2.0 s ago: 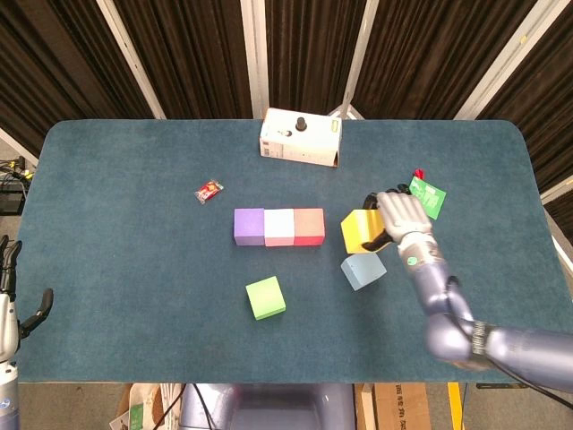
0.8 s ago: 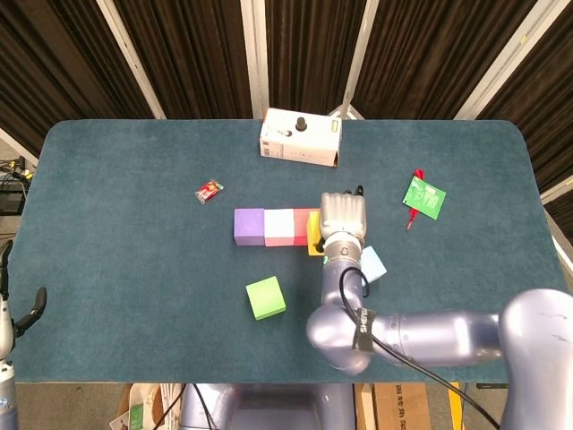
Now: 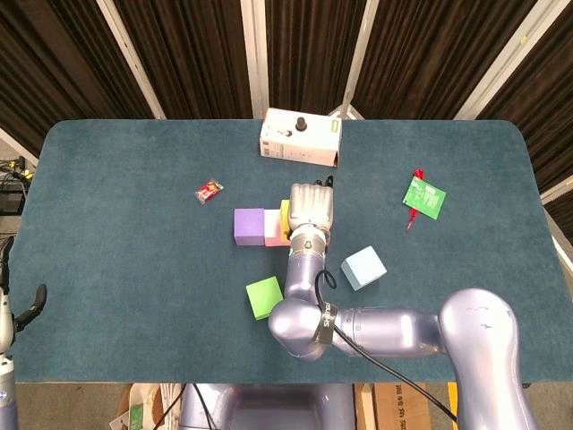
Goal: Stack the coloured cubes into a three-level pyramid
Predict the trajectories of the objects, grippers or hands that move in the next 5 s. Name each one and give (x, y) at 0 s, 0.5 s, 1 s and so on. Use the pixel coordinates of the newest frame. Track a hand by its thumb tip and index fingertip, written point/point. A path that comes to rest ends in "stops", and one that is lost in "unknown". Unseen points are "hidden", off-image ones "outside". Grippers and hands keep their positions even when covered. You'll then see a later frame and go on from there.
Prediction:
yellow cube: (299, 220) (292, 217) stops
left hand: (42, 285)/(12, 237) (40, 284)/(10, 236) (38, 283)/(6, 236) (38, 283)/(4, 236) stops
right hand: (289, 236)/(297, 195) (283, 231)/(291, 192) (280, 227)/(287, 188) stops

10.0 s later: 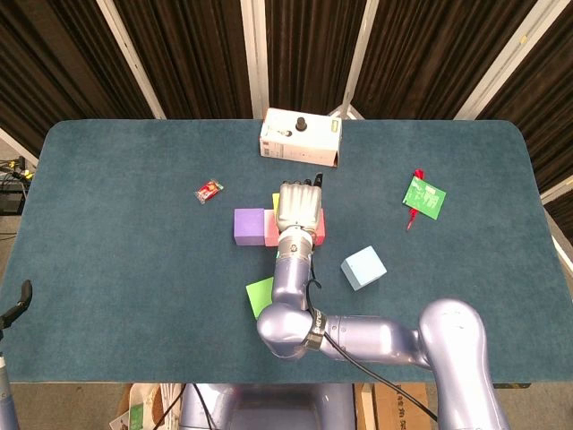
right hand: (281, 230)/(286, 185) (278, 236)/(283, 190) (274, 233)/(278, 187) (276, 233)/(281, 188) (279, 233)/(285, 187) (281, 233)/(287, 188) (281, 234)/(288, 189) (281, 234)/(288, 189) (281, 234)/(287, 188) (282, 235)/(287, 184) (299, 237)/(303, 175)

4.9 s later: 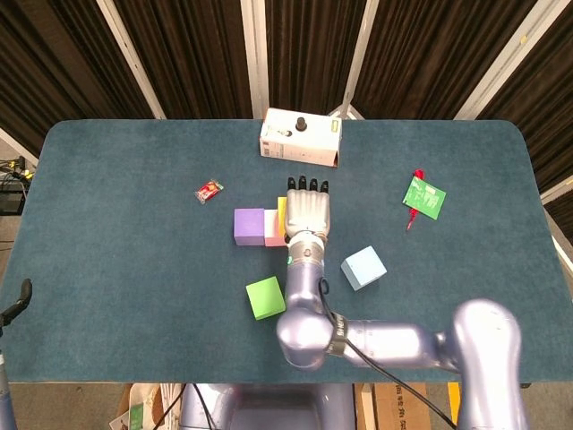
left hand: (28, 279)/(0, 233) (50, 285)/(25, 235) (67, 285)/(48, 229) (103, 290)/(105, 230) (158, 296)/(188, 244) (193, 299)/(235, 259) (227, 310)/(272, 275) (250, 315)/(295, 283) (251, 313)/(291, 286) (251, 311)/(285, 288) (246, 311)/(278, 289)
right hand: (287, 238)/(291, 177) (343, 232)/(352, 166) (390, 244)/(401, 177) (436, 288)/(449, 224) (471, 320)/(492, 260) (476, 318)/(499, 260) (481, 315)/(507, 259) (483, 314)/(511, 259) (483, 314)/(515, 259) stops

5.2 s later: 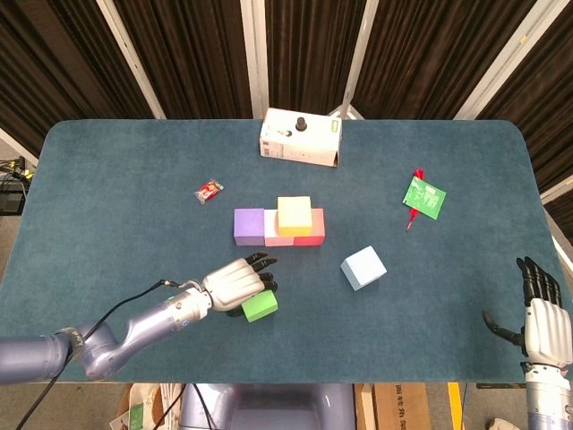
green cube: (257, 300) (213, 285) (195, 245) (215, 213) (225, 206) (237, 209) (242, 212) (248, 212) (252, 213) stops
left hand: (244, 312)/(275, 289) (200, 300)/(228, 268) (186, 261)/(204, 223) (210, 230)/(221, 190) (223, 224)/(230, 183) (236, 227)/(240, 185) (242, 230)/(244, 187) (250, 231)/(251, 188) (254, 231)/(256, 188) (256, 234)/(258, 190) (256, 234)/(260, 184)

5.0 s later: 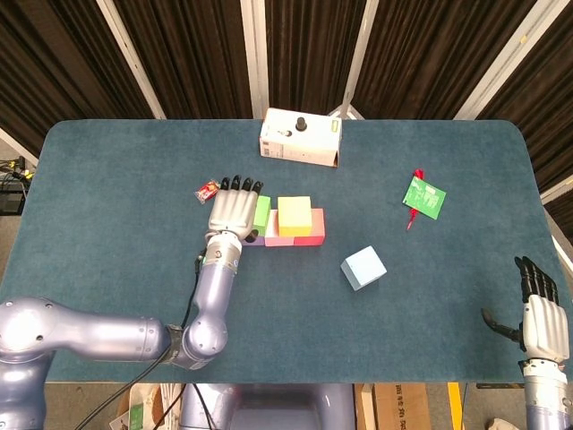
left hand: (256, 234)/(261, 184) (240, 228)/(257, 178) (231, 232)/(253, 185) (247, 236)/(269, 193) (247, 229)/(267, 190) (246, 228)/(264, 191) (245, 223)/(261, 187) (246, 223)/(258, 184) (249, 230)/(258, 189) (255, 231)/(265, 191) (260, 232)/(270, 192)
right hand: (483, 309)/(516, 257) (480, 312)/(513, 259) (475, 314)/(504, 261) (475, 314)/(505, 261) (475, 313)/(505, 261) (474, 313)/(504, 261) (474, 313)/(504, 261) (475, 314)/(505, 261) (477, 313)/(509, 261) (477, 313)/(506, 260) (477, 314)/(500, 257)

